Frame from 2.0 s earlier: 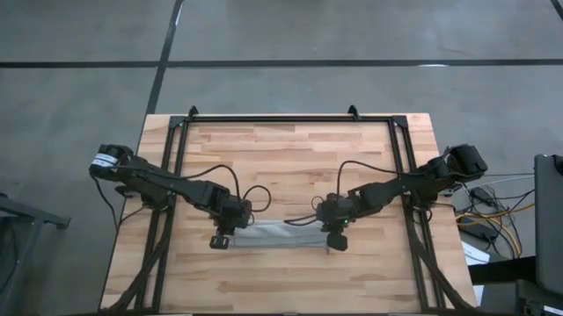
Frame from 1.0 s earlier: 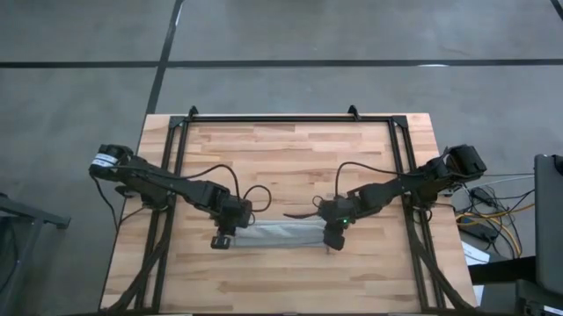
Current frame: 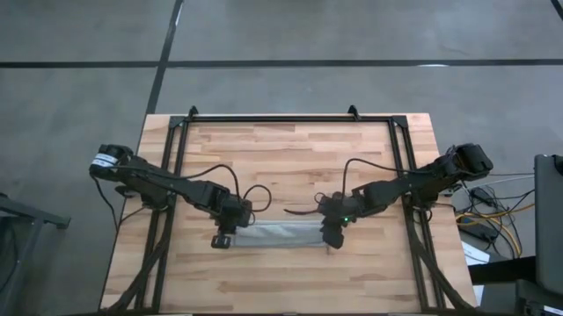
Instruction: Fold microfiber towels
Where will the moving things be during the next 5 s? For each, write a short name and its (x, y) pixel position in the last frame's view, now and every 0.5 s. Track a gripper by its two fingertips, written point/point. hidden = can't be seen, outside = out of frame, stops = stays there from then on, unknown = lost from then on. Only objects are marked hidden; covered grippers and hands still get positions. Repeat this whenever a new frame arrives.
robot's left gripper: (235, 232)/(234, 233) (234, 233)/(234, 234) (234, 234)/(234, 235) (234, 234)/(234, 235) (234, 234)/(234, 235) (234, 234)/(234, 234) (234, 234)/(234, 234) (234, 233)/(234, 236) (234, 228)/(234, 238) (234, 235)/(234, 245) (239, 221)/(241, 231)
robot's right gripper: (321, 231)/(322, 225) (318, 216)/(321, 210) (325, 215)/(328, 210) (326, 220)/(328, 215) (326, 227)/(328, 222) (328, 238)/(329, 233) (320, 218)/(321, 214) (328, 202)/(330, 199) stops

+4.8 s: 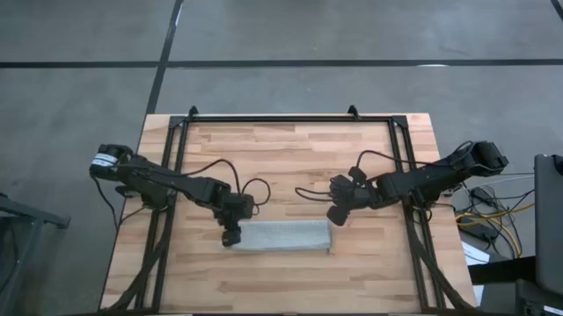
robot's left gripper: (237, 228)/(238, 238) (239, 220)/(240, 230) (238, 221)/(237, 231) (250, 200)/(249, 212) (244, 202)/(243, 213) (244, 203)/(243, 214) (239, 208)/(237, 218) (230, 218)/(229, 227) (224, 219)/(225, 228) stops
robot's right gripper: (329, 195)/(331, 192) (330, 205)/(331, 202) (333, 196)/(335, 193) (329, 190)/(330, 188) (333, 180)/(334, 178) (338, 175)/(339, 173) (338, 174)/(339, 172) (333, 194)/(333, 192) (331, 221)/(331, 220) (333, 232)/(333, 230) (329, 240)/(329, 238)

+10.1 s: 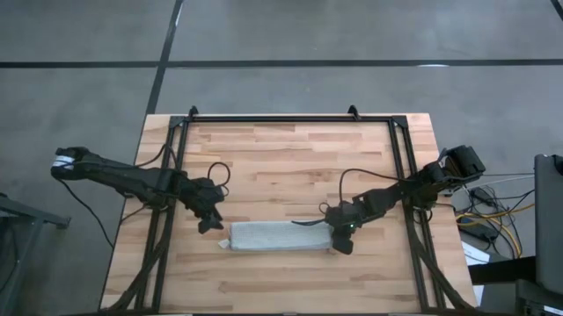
robot's left gripper: (222, 220)/(223, 228) (219, 225)/(220, 233) (225, 227)/(230, 232) (224, 231)/(231, 232) (223, 232)/(232, 232) (227, 237)/(236, 237) (228, 238)/(237, 239) (228, 239)/(238, 239) (228, 239)/(237, 240) (232, 238)/(234, 238) (237, 238)/(237, 238)

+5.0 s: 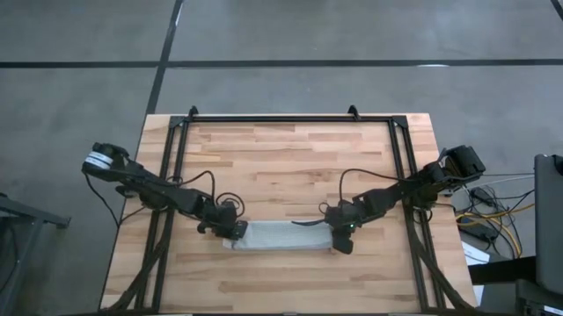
light grey microfiber towel: (282, 235) (283, 235) (285, 235) (286, 235) (288, 235) (289, 234) (291, 234) (294, 234) (297, 234) stops
robot's left gripper: (237, 238)/(237, 238) (241, 240)/(241, 240) (243, 241)/(243, 241) (245, 241)/(245, 241) (248, 234)/(248, 234) (253, 230)/(253, 230) (256, 232)/(256, 232) (266, 234)/(266, 234) (278, 234)/(278, 234) (286, 227)/(286, 227) (295, 230)/(295, 230)

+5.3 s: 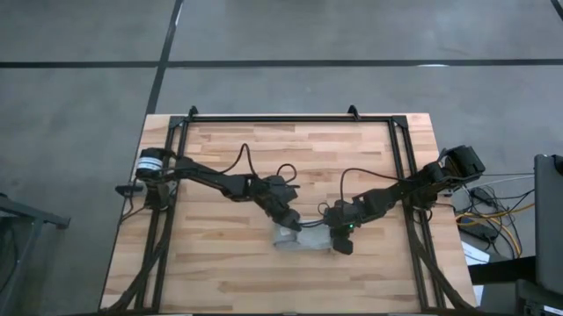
robot's left gripper: (299, 229)/(299, 229) (301, 227)/(301, 227) (302, 226)/(302, 226) (303, 225)/(303, 225) (304, 226)/(304, 226) (306, 225)/(306, 225) (309, 223)/(309, 223) (311, 220)/(311, 221) stops
robot's right gripper: (330, 237)/(330, 235) (328, 237)/(328, 236) (327, 237)/(327, 235) (327, 231)/(327, 230) (327, 231)/(327, 229) (327, 231)/(327, 229) (327, 231)/(327, 229) (327, 231)/(327, 229) (327, 231)/(327, 229) (335, 227)/(335, 225) (329, 214)/(330, 212)

